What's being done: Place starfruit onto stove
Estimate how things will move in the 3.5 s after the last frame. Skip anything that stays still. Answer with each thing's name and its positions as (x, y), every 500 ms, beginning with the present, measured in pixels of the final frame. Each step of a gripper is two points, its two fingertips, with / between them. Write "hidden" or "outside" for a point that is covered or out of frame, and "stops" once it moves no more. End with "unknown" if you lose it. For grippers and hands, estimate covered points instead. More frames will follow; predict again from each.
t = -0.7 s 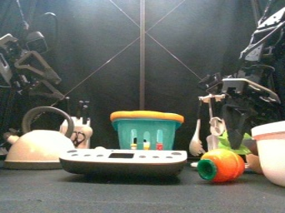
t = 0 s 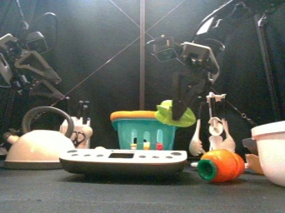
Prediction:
green starfruit: (175, 114) (159, 112) (147, 112) (141, 119) (141, 128) (138, 131) (135, 134) (132, 136)
left gripper: (60, 82)/(64, 98) (60, 82)/(64, 98) (59, 83)/(63, 98) (59, 83)/(63, 99) (57, 86)/(61, 101) stops
right gripper: (175, 120)/(184, 117) (158, 117)/(167, 117) (142, 113)/(156, 123) (130, 118)/(150, 131) (126, 128)/(151, 141) (121, 128)/(150, 142) (117, 124)/(148, 140) (112, 121)/(146, 138)

